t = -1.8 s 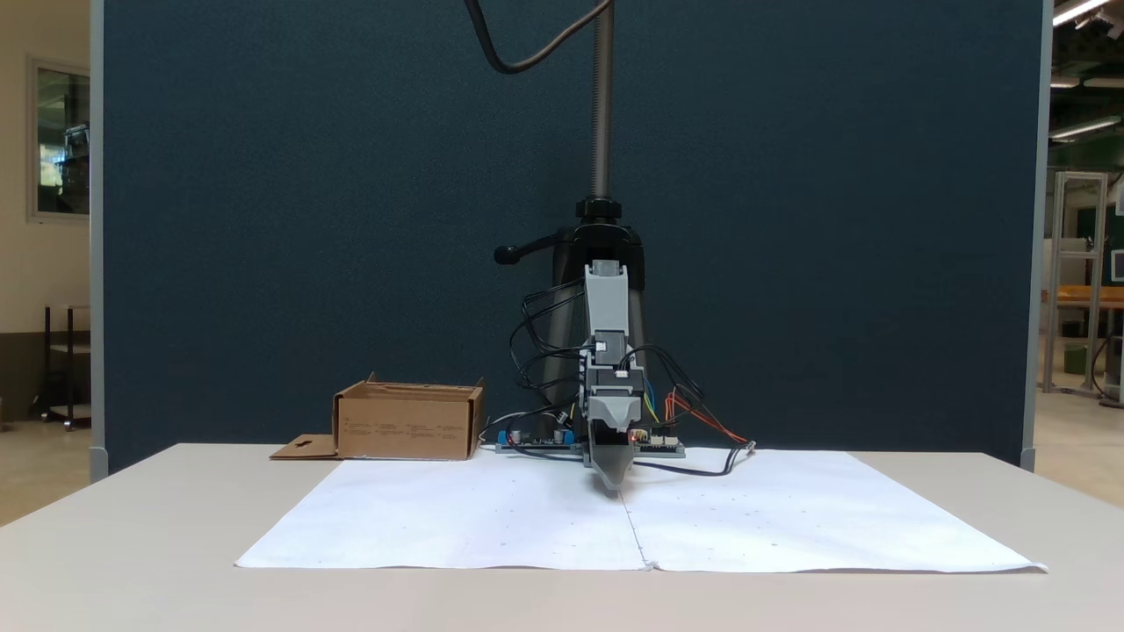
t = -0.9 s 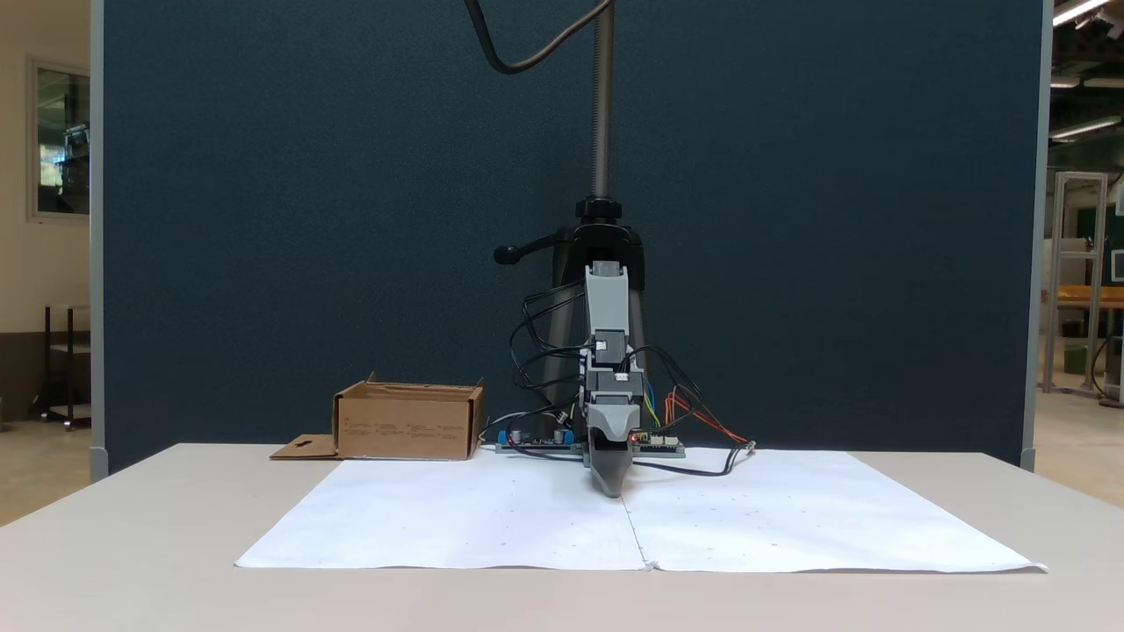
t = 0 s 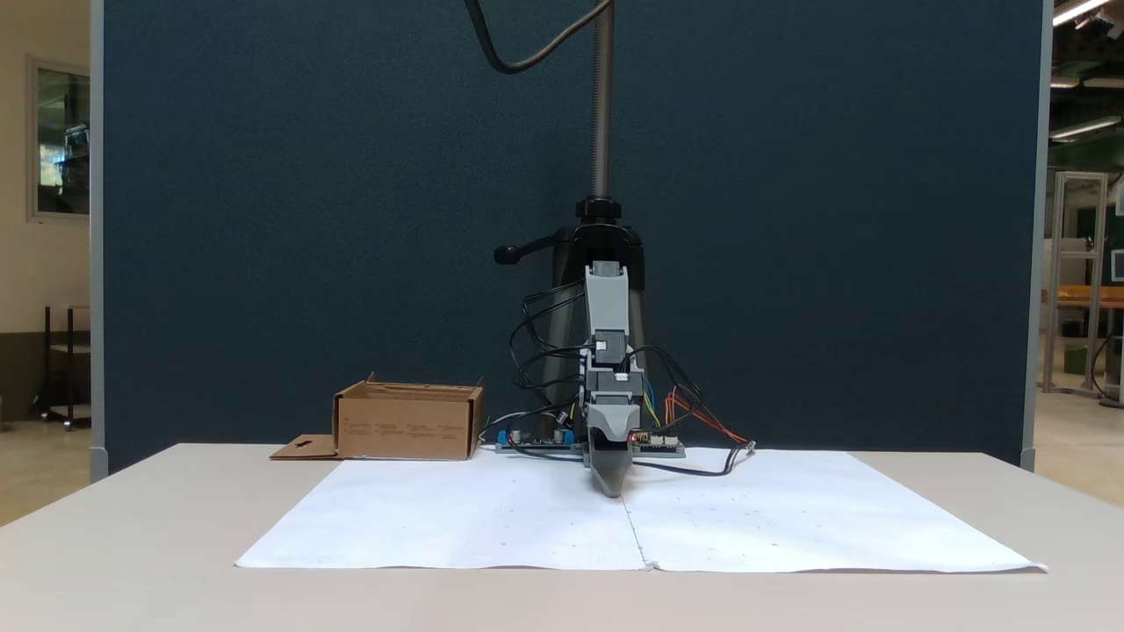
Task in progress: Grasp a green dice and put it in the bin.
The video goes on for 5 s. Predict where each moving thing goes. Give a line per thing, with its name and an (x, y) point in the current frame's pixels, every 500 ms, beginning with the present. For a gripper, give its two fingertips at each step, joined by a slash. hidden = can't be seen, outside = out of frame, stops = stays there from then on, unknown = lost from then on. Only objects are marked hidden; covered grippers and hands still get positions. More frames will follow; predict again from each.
gray robot gripper: (613, 497)/(613, 490) (613, 497)/(613, 490) (622, 497)/(620, 490) (622, 497)/(620, 490) (622, 497)/(620, 490) (622, 497)/(620, 490) (615, 496)/(615, 489) (620, 461)/(619, 461) (637, 429)/(634, 431) (663, 431)/(658, 430) (693, 443)/(687, 441)

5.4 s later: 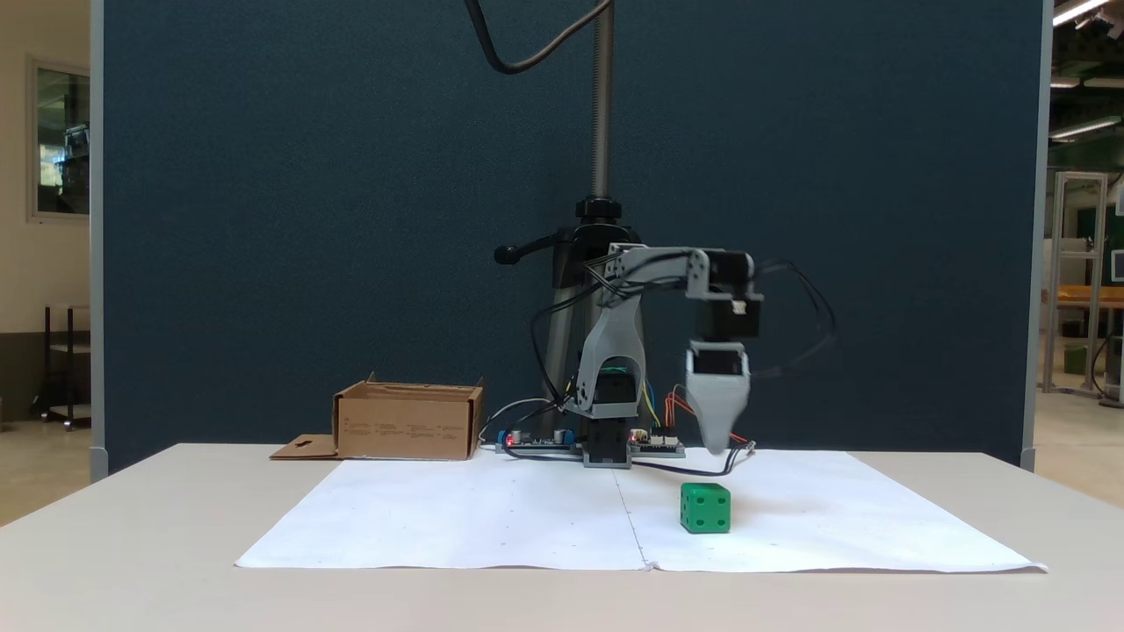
green dice: (706, 507) (706, 507) (706, 507) (706, 507) (697, 507) (578, 437) (420, 346) (425, 399) hidden hidden hidden
gray robot gripper: (717, 453)/(709, 449) (750, 485)/(725, 470) (709, 490)/(696, 476) (709, 520)/(696, 504) (688, 534)/(683, 514) (550, 456)/(564, 451) (390, 355)/(434, 363) (400, 374)/(448, 381) (358, 297)/(406, 332) (468, 374)/(500, 400) (564, 447)/(580, 461)

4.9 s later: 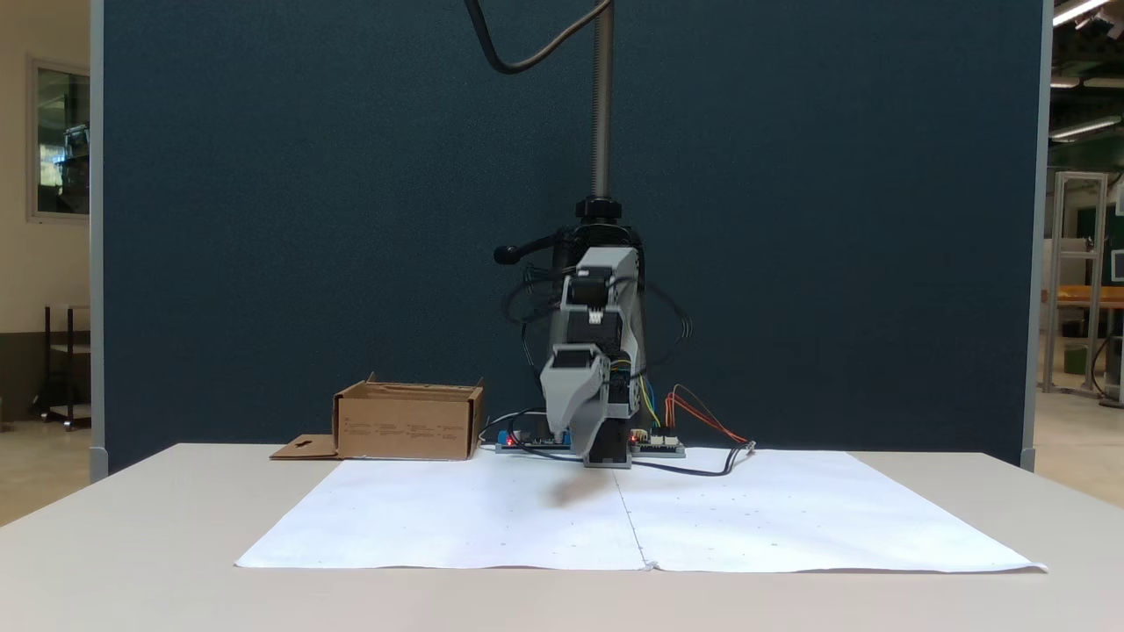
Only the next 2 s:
gray robot gripper: (557, 435)/(576, 455) (595, 493)/(597, 486) (600, 427)/(601, 426) (605, 362)/(606, 366) (609, 309)/(609, 318)

